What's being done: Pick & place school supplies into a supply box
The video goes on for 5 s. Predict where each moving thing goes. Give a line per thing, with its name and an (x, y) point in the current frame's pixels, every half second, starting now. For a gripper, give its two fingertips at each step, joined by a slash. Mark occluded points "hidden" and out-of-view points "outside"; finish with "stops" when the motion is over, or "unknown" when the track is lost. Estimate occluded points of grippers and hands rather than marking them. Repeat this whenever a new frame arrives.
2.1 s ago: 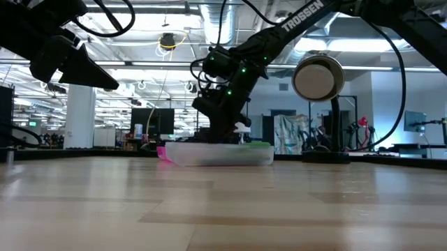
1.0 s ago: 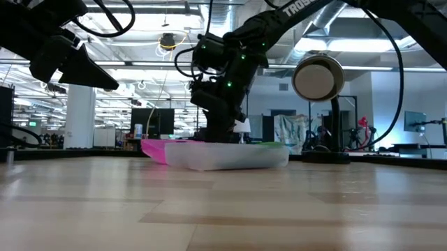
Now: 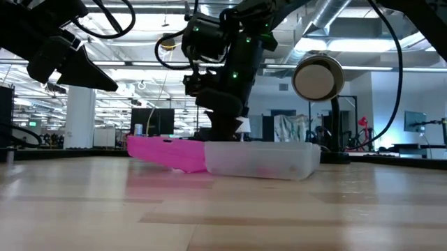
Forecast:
translucent supply box with pink lid: (227, 158) (227, 158) (228, 158) (228, 158) (228, 158) (228, 158) (228, 158) (228, 158) (228, 158) (235, 158) (244, 156)
robot's left gripper: (115, 85)/(116, 88) (115, 86)/(116, 88) (114, 87)/(116, 89) (113, 90)/(114, 92) (117, 98)/(118, 102) (133, 124)/(132, 127) (148, 137)/(146, 138) (151, 161)/(149, 161) (158, 156)/(155, 156) (160, 151)/(157, 151) (161, 146)/(157, 144)
robot's right gripper: (214, 154)/(214, 154) (218, 154)/(218, 153) (228, 113)/(228, 113) (285, 108)/(285, 107) (318, 103)/(318, 103) (331, 131)/(331, 131) (346, 158)/(346, 158) (333, 162)/(333, 162) (326, 160)/(326, 160) stops

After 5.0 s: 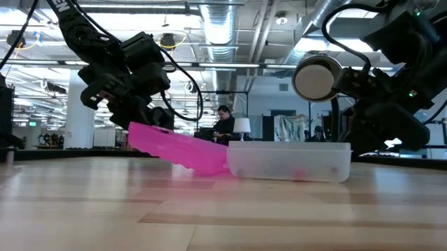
translucent supply box with pink lid: (244, 156) (252, 154) (255, 153) (255, 155) (245, 156) (246, 153) (244, 151) (242, 145) (244, 136) (247, 130) (263, 139)
robot's left gripper: (161, 146)/(157, 144) (166, 140)/(162, 139) (171, 135)/(167, 133) (168, 140)/(164, 139) (157, 153)/(153, 152) (168, 173)/(164, 172) (172, 168)/(169, 167) (170, 161)/(167, 161) (179, 112)/(175, 111) (192, 93)/(188, 92) (210, 109)/(206, 108)
robot's right gripper: (326, 161)/(326, 161) (328, 163)/(328, 163) (328, 163)/(328, 163) (326, 162)/(326, 162) (320, 158)/(320, 158) (319, 172)/(319, 172) (319, 171)/(319, 171) (318, 171)/(318, 171) (318, 171)/(318, 171) (308, 165)/(308, 165) (305, 161)/(305, 161)

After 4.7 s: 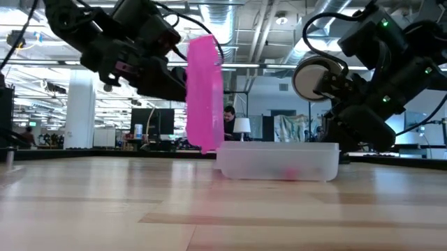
translucent supply box with pink lid: (250, 129) (272, 146) (269, 149) (260, 149) (258, 149) (258, 149) (257, 149) (254, 150) stops
robot's left gripper: (197, 100)/(194, 99) (221, 96)/(218, 95) (213, 116)/(210, 116) (193, 141)/(189, 141) (194, 131)/(190, 131) (195, 129)/(190, 128) (193, 133)/(189, 133) (191, 132)/(187, 131) (192, 132)/(187, 131) (207, 107)/(205, 107) (172, 29)/(175, 29)
robot's right gripper: (306, 162)/(306, 162) (304, 160)/(304, 160) (310, 163)/(310, 163) (299, 159)/(299, 159) (291, 150)/(291, 150) (292, 147)/(292, 147) (280, 122)/(280, 122) (276, 130)/(276, 130) (277, 133)/(277, 133) (277, 104)/(277, 104) (295, 0)/(295, 0)

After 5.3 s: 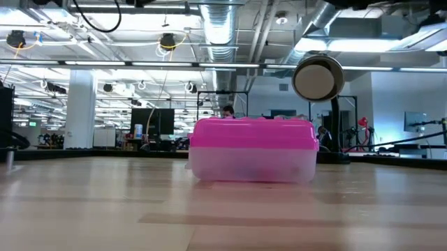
robot's left gripper: outside (173, 19)/(171, 18) (135, 21)/(133, 20) (120, 33)/(118, 31) (115, 35)/(112, 33) (113, 51)/(110, 50) (111, 55)/(107, 54) stops
robot's right gripper: outside (311, 30)/(311, 30) (331, 47)/(331, 47) (333, 45)/(333, 45) (332, 50)/(332, 50) (345, 59)/(345, 59) (354, 61)/(354, 61) stops

